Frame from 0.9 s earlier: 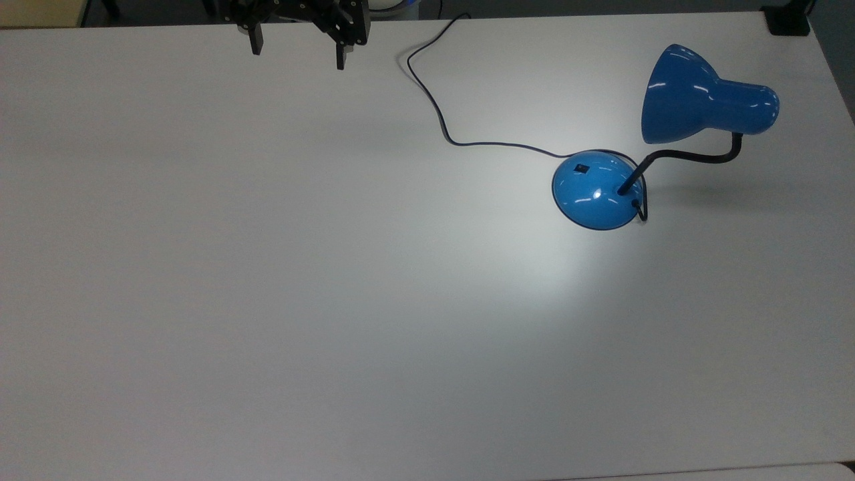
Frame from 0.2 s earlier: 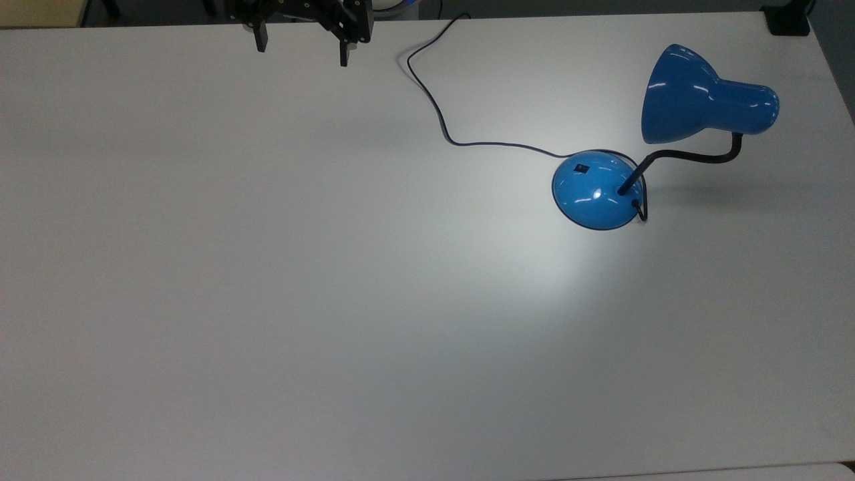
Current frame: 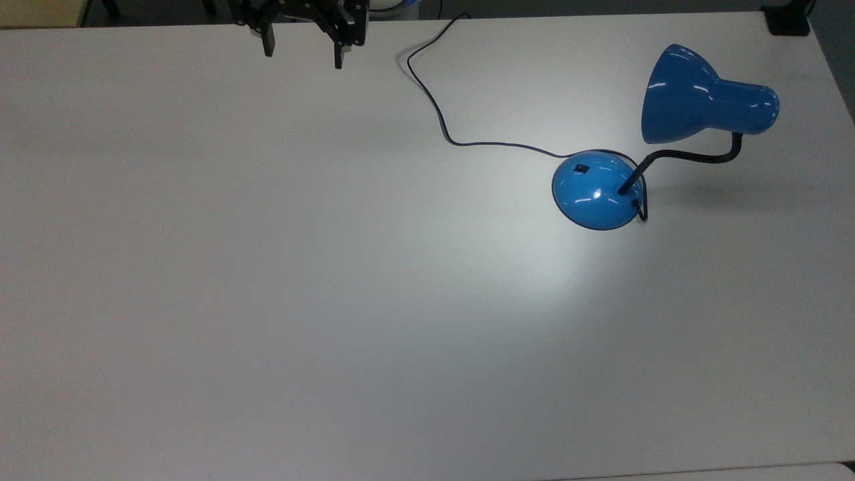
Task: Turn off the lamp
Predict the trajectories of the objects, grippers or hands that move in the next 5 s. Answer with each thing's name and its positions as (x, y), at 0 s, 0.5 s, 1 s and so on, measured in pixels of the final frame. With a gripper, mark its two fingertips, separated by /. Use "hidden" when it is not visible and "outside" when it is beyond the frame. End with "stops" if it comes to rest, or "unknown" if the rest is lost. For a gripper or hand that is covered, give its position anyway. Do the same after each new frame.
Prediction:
gripper: (276, 52)/(335, 63) (308, 65)/(309, 65) (377, 98)/(378, 98) (489, 129)/(490, 129) (537, 141)/(537, 141) (551, 155)/(551, 155) (563, 156)/(563, 156) (567, 158)/(567, 158) (570, 160)/(570, 159) stops

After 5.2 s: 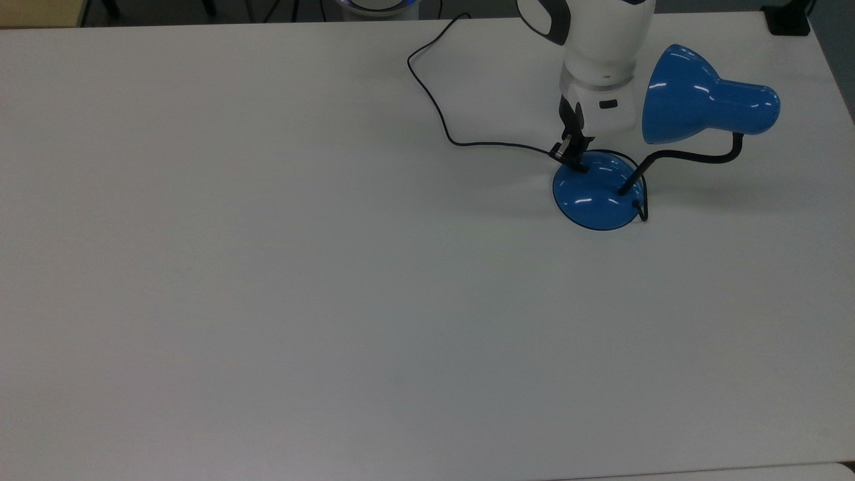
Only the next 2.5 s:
gripper: (572, 164)/(573, 164) (484, 146)/(485, 146) (388, 113)/(389, 113) (323, 90)/(335, 92) (294, 74)/(361, 83) (275, 52)/(348, 63)

